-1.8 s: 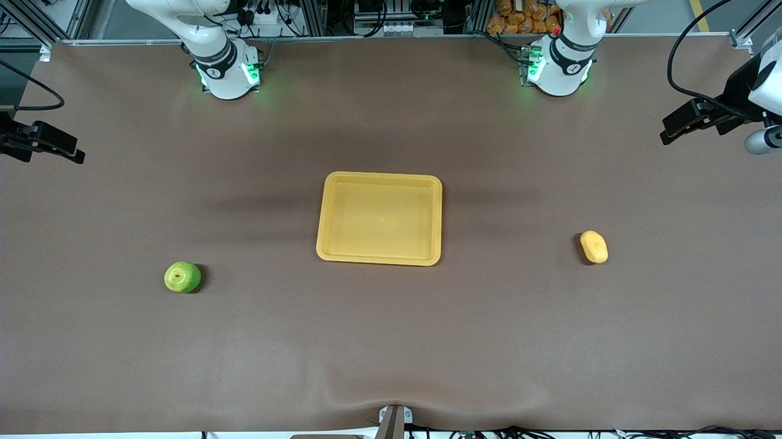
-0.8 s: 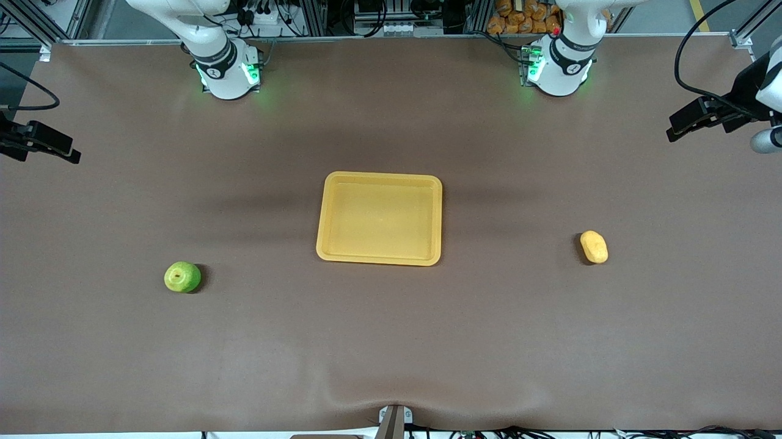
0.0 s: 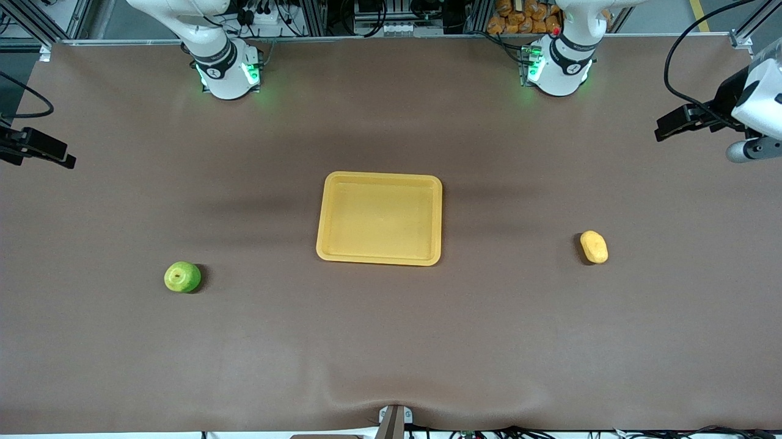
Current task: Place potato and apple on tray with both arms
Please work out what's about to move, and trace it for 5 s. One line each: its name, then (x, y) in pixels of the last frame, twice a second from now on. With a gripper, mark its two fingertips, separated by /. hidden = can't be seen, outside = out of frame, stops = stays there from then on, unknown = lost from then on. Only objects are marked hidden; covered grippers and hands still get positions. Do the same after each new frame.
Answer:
robot's left gripper: (664, 137)/(714, 126) (657, 156)/(704, 145) (645, 166)/(689, 156) (637, 181)/(677, 171) (627, 185)/(666, 176) (621, 196)/(658, 186) (608, 219)/(642, 210) (593, 239)/(623, 231) (593, 249)/(621, 240) (590, 255)/(615, 247) (592, 255)/(608, 250)
robot's right gripper: (24, 161)/(73, 164) (33, 166)/(80, 168) (36, 168)/(82, 170) (51, 178)/(94, 180) (84, 208)/(124, 211) (109, 239)/(145, 242) (130, 260)/(164, 262) (150, 272)/(183, 274) (159, 278)/(191, 279) (167, 274)/(198, 274) (168, 278)/(196, 279)

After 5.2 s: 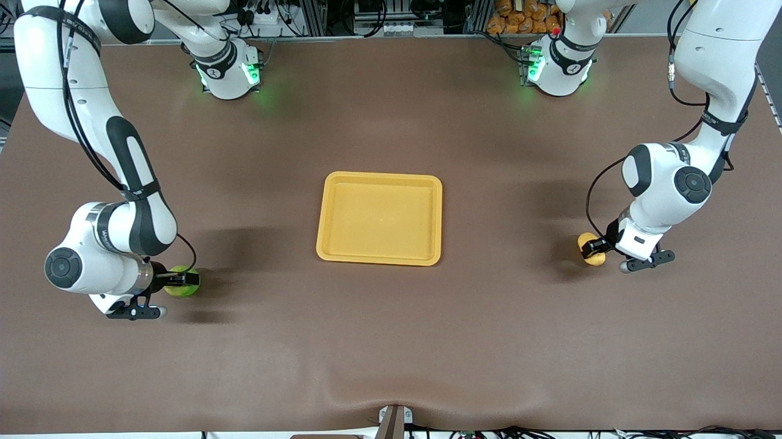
green apple: (181, 282) (207, 256) (279, 234) (337, 216) stops
yellow potato: (591, 249) (579, 241) (558, 233) (524, 221) (480, 218) (444, 217) (431, 215) (419, 212) stops
robot's left gripper: (591, 256)/(607, 251) (577, 249)/(594, 245) (556, 240)/(574, 238) (525, 228)/(544, 227) (477, 222)/(497, 221) (444, 226)/(462, 223) (434, 220)/(452, 218) (420, 218)/(438, 217) (418, 221)/(435, 221) (418, 221)/(436, 222) (414, 222)/(445, 223)
robot's right gripper: (167, 281)/(195, 281) (193, 256)/(222, 255) (264, 230)/(291, 238) (327, 210)/(354, 220) (328, 209)/(354, 219) (328, 208)/(354, 218) (321, 212)/(350, 224) (249, 233)/(279, 249) (173, 234)/(204, 244) (113, 214)/(148, 216) (71, 180)/(115, 178)

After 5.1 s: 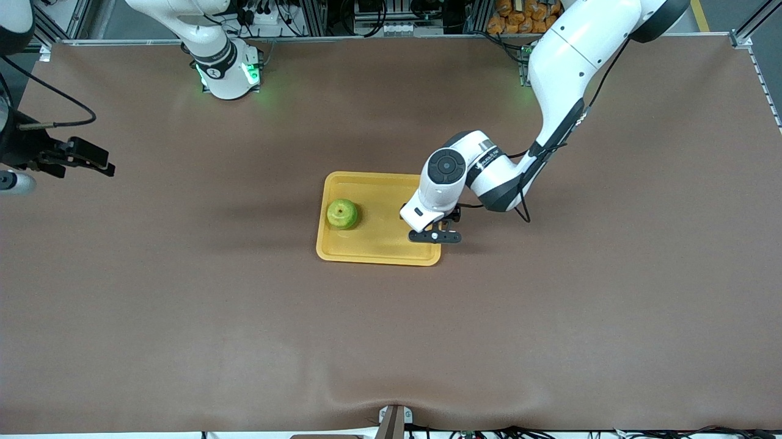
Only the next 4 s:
robot's left gripper: (414, 223)/(446, 223) (416, 231)/(450, 231) (464, 226)/(505, 223) (524, 218)/(568, 208) (592, 202)/(636, 187) (619, 196)/(664, 179) (662, 155)/(716, 144) (672, 122)/(729, 116) (652, 104)/(705, 101)
robot's right gripper: (66, 174)/(112, 172) (57, 162)/(104, 160) (56, 150)/(102, 153) (45, 148)/(92, 152) (35, 149)/(82, 154) stops

